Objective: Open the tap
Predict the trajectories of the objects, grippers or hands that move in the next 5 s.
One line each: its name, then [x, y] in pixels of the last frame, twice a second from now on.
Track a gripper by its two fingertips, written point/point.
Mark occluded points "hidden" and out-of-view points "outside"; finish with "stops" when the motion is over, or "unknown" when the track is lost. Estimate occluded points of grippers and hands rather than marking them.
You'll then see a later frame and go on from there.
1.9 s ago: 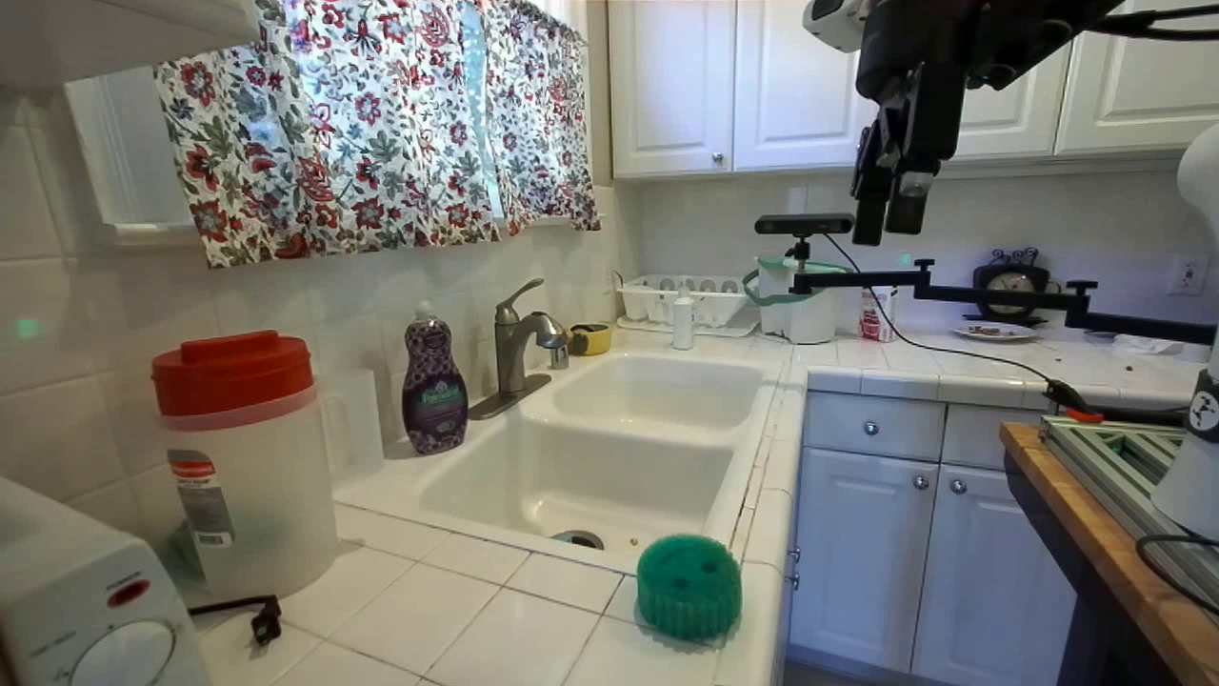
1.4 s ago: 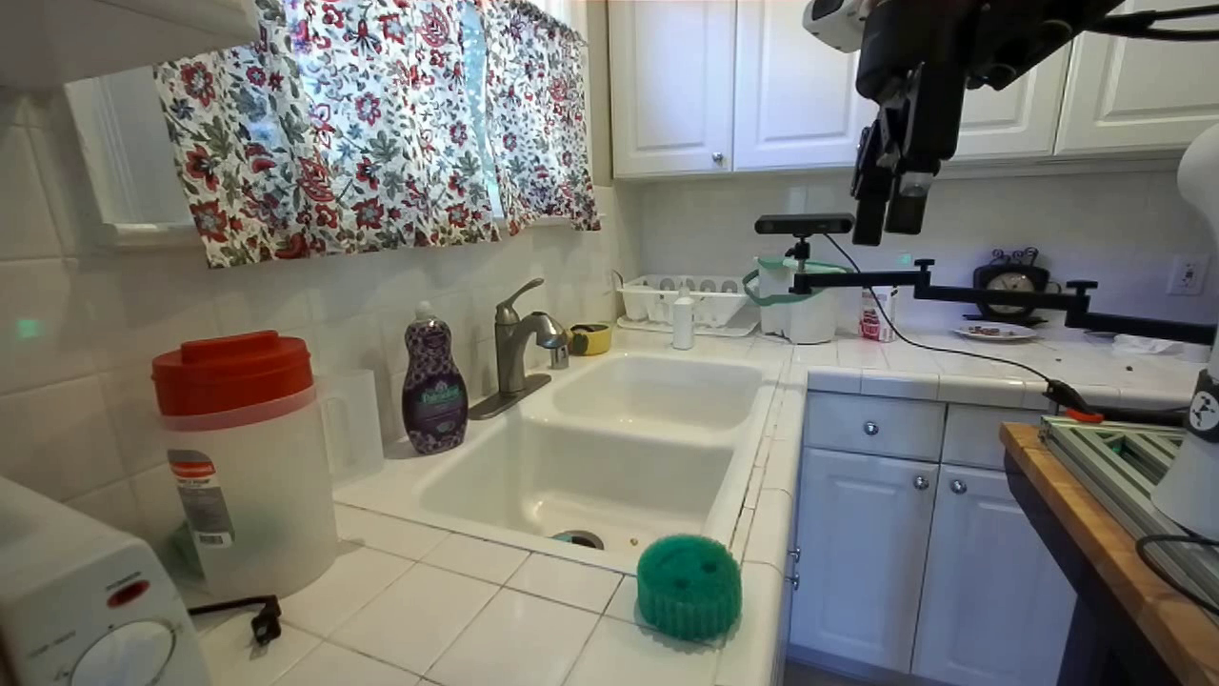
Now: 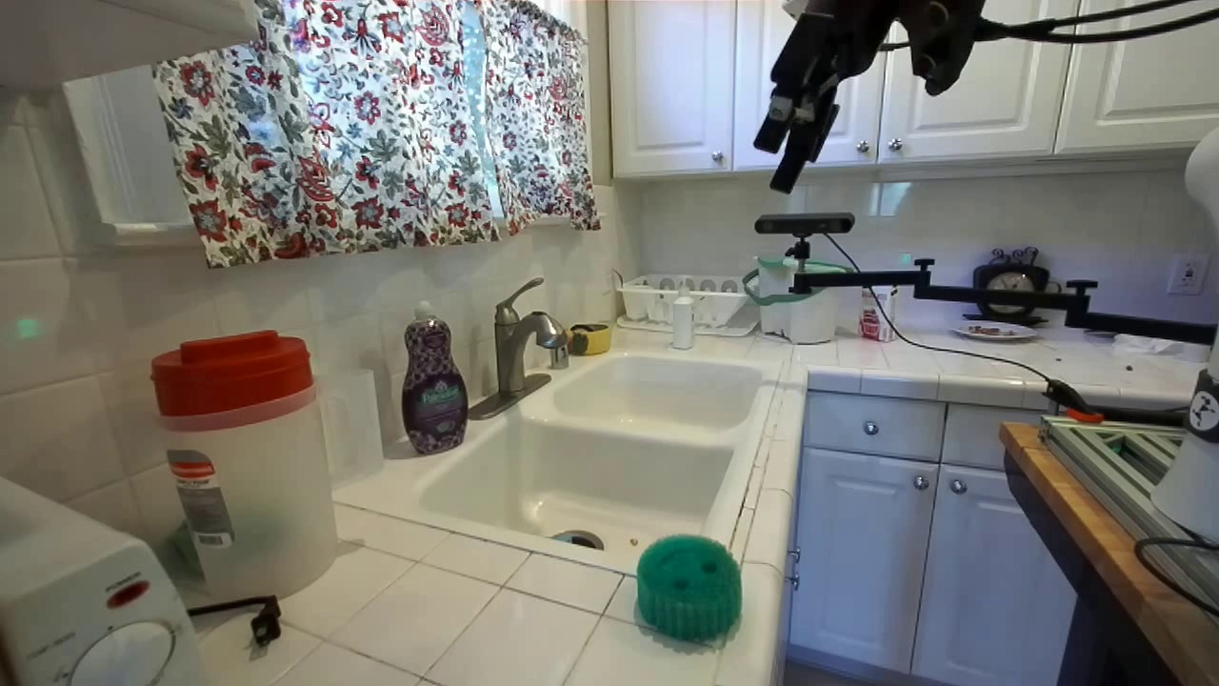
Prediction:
gripper: [778, 191]/[766, 155] [707, 160]/[667, 106] [627, 159]/[578, 106] [590, 149]/[549, 99] [589, 151]/[549, 101] [605, 184]/[574, 143] [604, 218]/[574, 184] [594, 205]/[567, 172] [598, 216]/[570, 184] [596, 251]/[568, 219] [566, 260]/[540, 225]

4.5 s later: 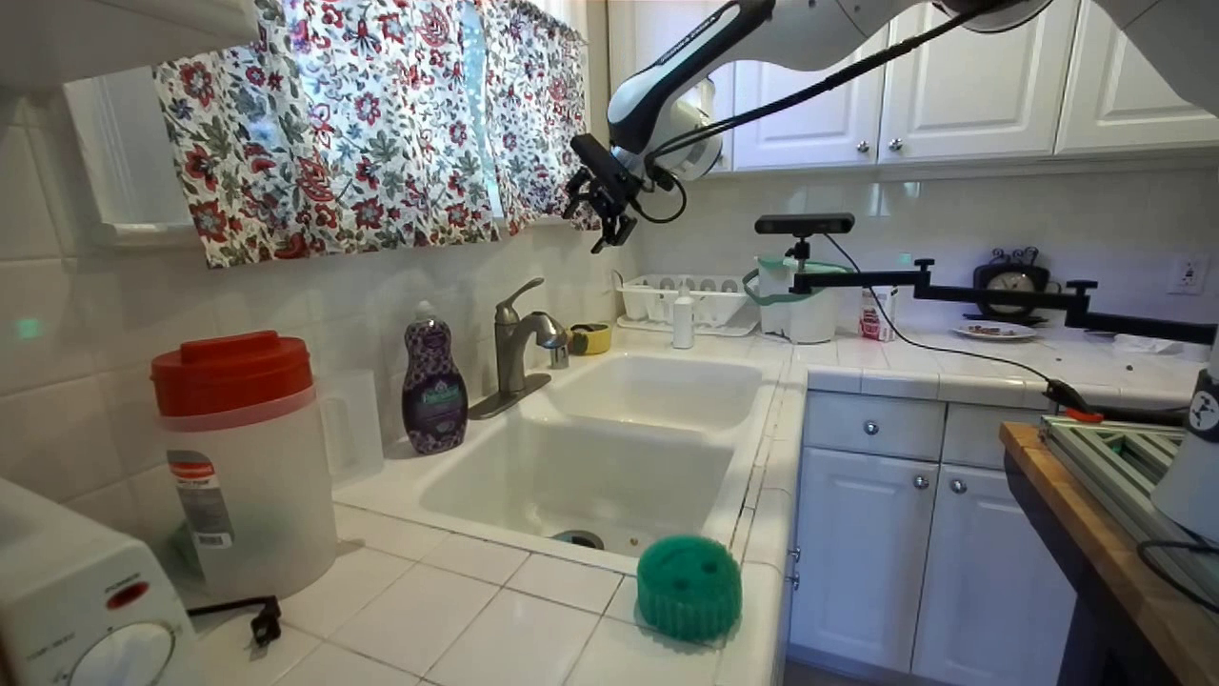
gripper: [594, 252]/[566, 220] [566, 261]/[540, 226] [567, 274]/[543, 240] [573, 279]/[548, 246] [571, 296]/[542, 266] [551, 291]/[520, 259] [545, 294]/[517, 265] [532, 288]/[522, 278] [527, 284]/[520, 277] [528, 281]/[520, 274] [540, 268]/[513, 248]

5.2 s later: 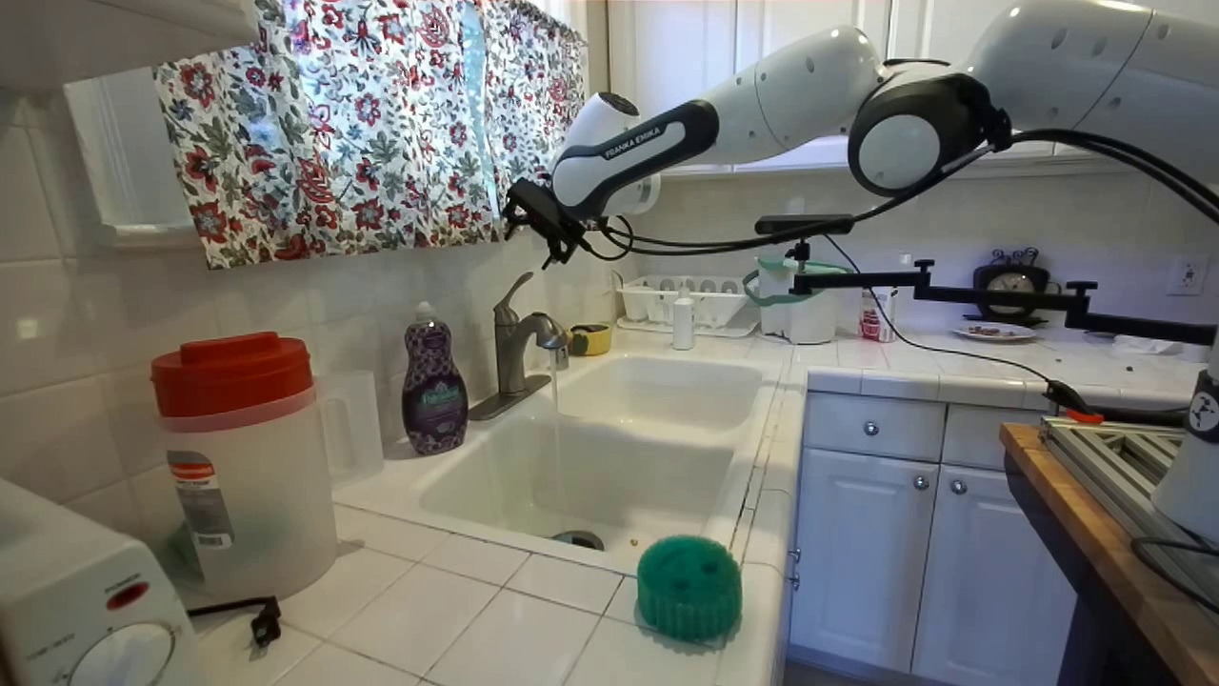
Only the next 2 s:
gripper: [542, 264]/[508, 238] [529, 253]/[496, 220] [550, 266]/[517, 236] [599, 259]/[556, 240] [683, 255]/[634, 254]

